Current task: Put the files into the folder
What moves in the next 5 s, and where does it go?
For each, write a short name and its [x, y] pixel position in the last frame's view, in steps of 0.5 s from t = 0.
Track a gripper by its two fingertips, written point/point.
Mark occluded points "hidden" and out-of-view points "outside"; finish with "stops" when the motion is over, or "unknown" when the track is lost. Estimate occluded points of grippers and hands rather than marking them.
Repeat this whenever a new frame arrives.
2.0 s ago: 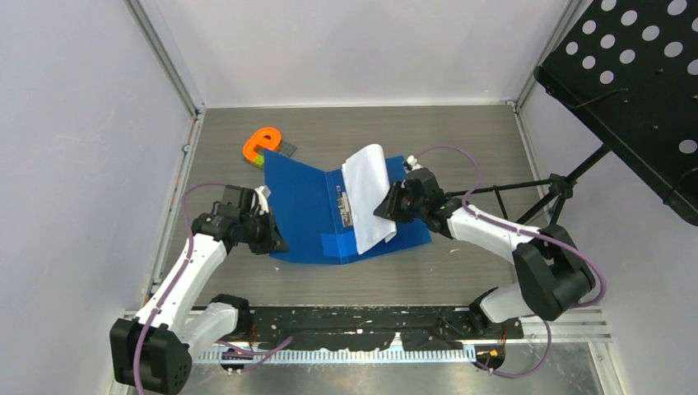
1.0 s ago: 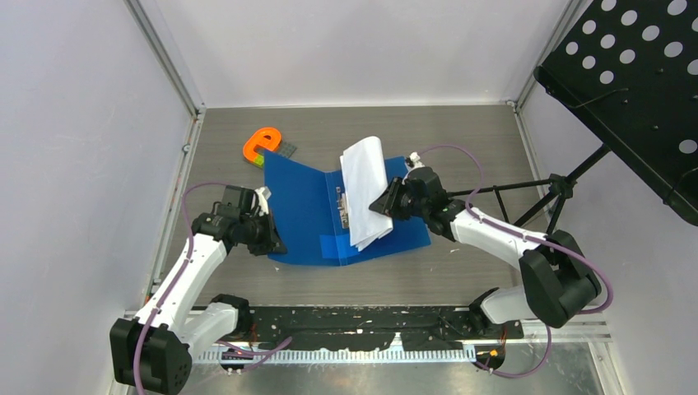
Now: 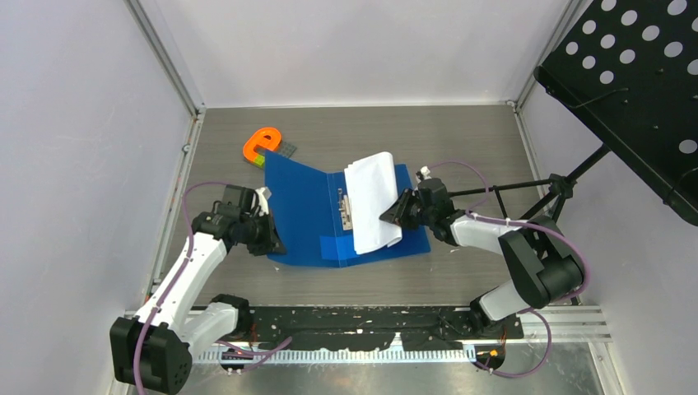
robot's left gripper: [285, 251]/[285, 251] [285, 251]/[285, 250] [285, 250]/[285, 250] [285, 250]/[285, 250] [284, 250]/[284, 249] [283, 250]/[284, 250] [278, 246]/[279, 246] [235, 198]/[271, 192] [316, 196]/[339, 196] [340, 198]/[349, 198] [341, 206]/[351, 206]
robot's right gripper: [381, 217]/[385, 219] [377, 223]/[382, 225] [374, 229]/[381, 230] [368, 219]/[393, 219] [370, 220]/[400, 216] [375, 223]/[404, 218] [394, 186]/[422, 190] [392, 181]/[420, 186] [397, 178]/[425, 186] stops

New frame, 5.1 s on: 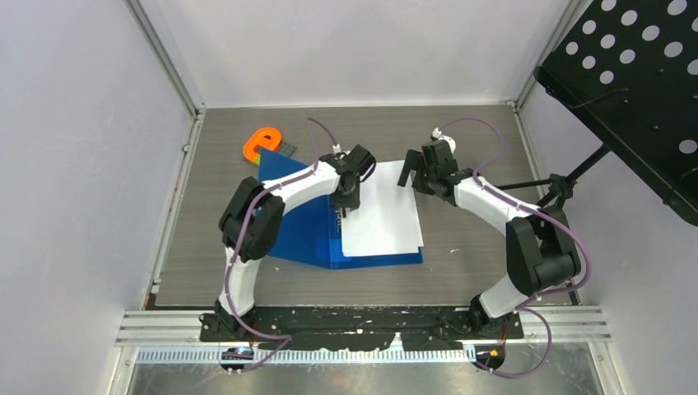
blue folder: [339, 214] [336, 218] [341, 226] [343, 228] [346, 229] stops
stack of white paper: [381, 208] [380, 213] [386, 219] [390, 221] [393, 225] [392, 224] [392, 224] [392, 224] [392, 224] [393, 229] [394, 234]
robot's left gripper: [340, 207]/[350, 207] [343, 213]/[344, 213] [351, 224]/[352, 223] [353, 225]/[354, 224] [349, 220]/[363, 218] [343, 234]/[348, 234] [366, 275]/[366, 275] [379, 292]/[379, 292] [383, 289]/[383, 289] stops
robot's right gripper: [401, 181]/[429, 188] [401, 183]/[430, 190] [403, 197]/[431, 204] [396, 205]/[425, 209] [403, 187]/[433, 192] [386, 161]/[411, 163] [375, 161]/[397, 161] [372, 168]/[393, 168] [373, 172]/[391, 172] [375, 178]/[393, 178] [373, 182]/[391, 182]

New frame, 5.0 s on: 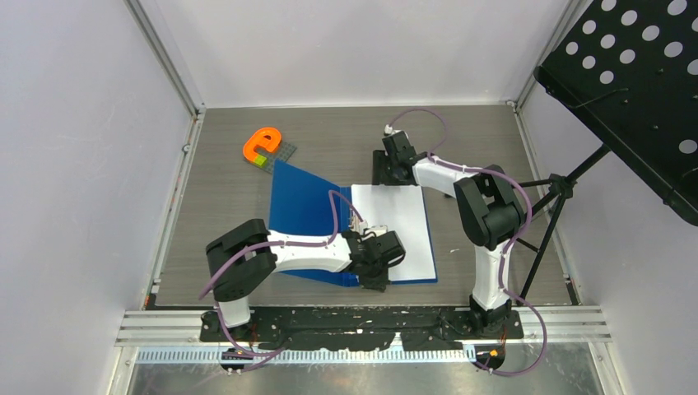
robot's left gripper: [382, 287]/[383, 287] [382, 287]/[383, 287] [379, 287]/[379, 287] [380, 281]/[381, 281] [369, 241]/[371, 241] [362, 210]/[363, 210] [359, 210]/[361, 210] [351, 217]/[353, 217] [348, 227]/[350, 227] [351, 206]/[358, 205] [342, 202]/[354, 200]
robot's right gripper: [373, 182]/[391, 182] [370, 183]/[391, 183] [359, 162]/[385, 162] [360, 157]/[386, 158] [394, 186]/[420, 188] [408, 219]/[413, 219] [403, 222]/[407, 223] [399, 221]/[408, 222] [404, 225]/[426, 228] [411, 228]/[423, 229] [410, 225]/[421, 227]

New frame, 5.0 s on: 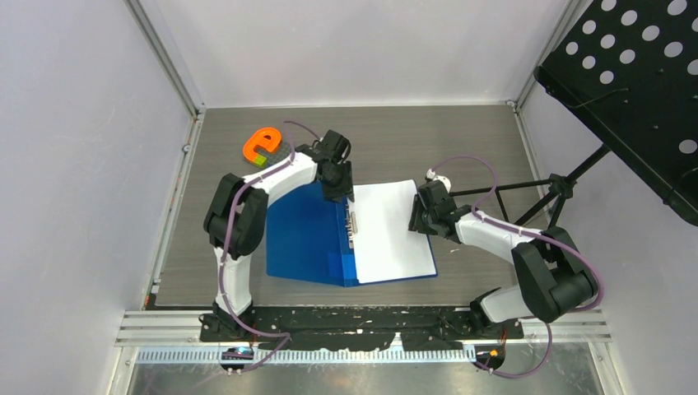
robot's right gripper: [410, 225]/[421, 227] [410, 225]/[421, 226] [410, 225]/[421, 226] [410, 225]/[421, 227] [410, 225]/[422, 227] [410, 225]/[422, 227] [409, 228]/[421, 230] [391, 213]/[403, 214] [386, 223]/[393, 223] stops

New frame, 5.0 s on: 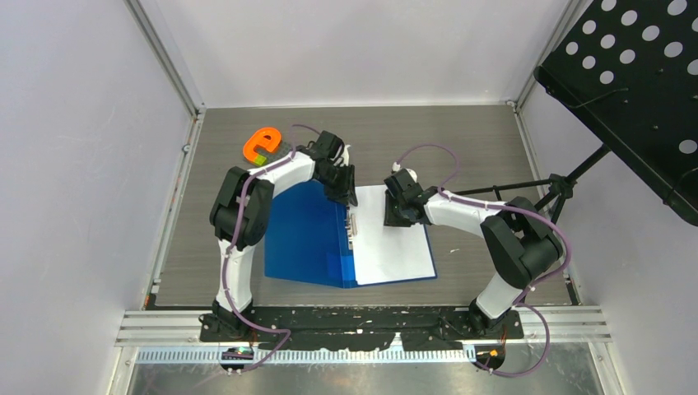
blue folder: [347, 231] [348, 234] [348, 237] [348, 237] [349, 239] [350, 241] [350, 244] [350, 246] [352, 249] [355, 252] [358, 254]
robot's left gripper: [349, 204]/[356, 203] [350, 208]/[357, 207] [352, 208]/[359, 207] [346, 209]/[355, 208] [345, 205]/[355, 203] [343, 211]/[352, 209] [342, 218]/[350, 217] [343, 221]/[351, 220] [344, 226]/[352, 225] [349, 227]/[355, 226] [356, 225]/[357, 225]

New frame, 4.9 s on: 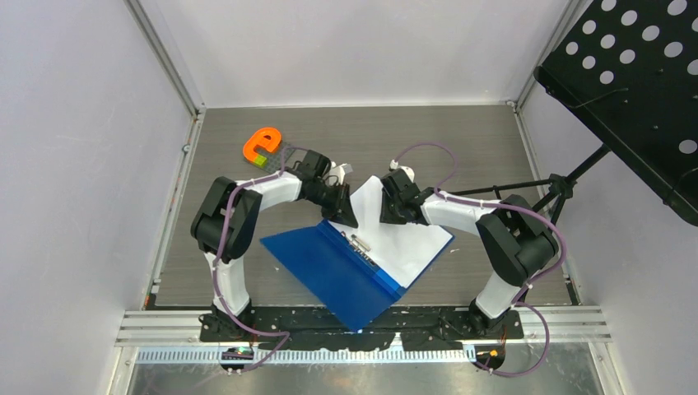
blue folder: [358, 253] [358, 255] [356, 258] [355, 256] [352, 251] [350, 246] [348, 235] [349, 228] stops
robot's left gripper: [356, 225]/[358, 225] [351, 229]/[355, 228] [334, 209]/[341, 209] [336, 185]/[346, 184] [339, 192]/[343, 192] [348, 186]/[352, 186] [346, 178]/[354, 178] [344, 189]/[352, 188] [357, 190]/[365, 189] [363, 194]/[372, 193] [360, 196]/[367, 195]
robot's right gripper: [381, 219]/[388, 220] [381, 219]/[388, 220] [379, 227]/[391, 226] [399, 272]/[423, 271] [395, 307]/[398, 306] [352, 301]/[354, 299] [345, 278]/[352, 275] [383, 233]/[388, 233] stops

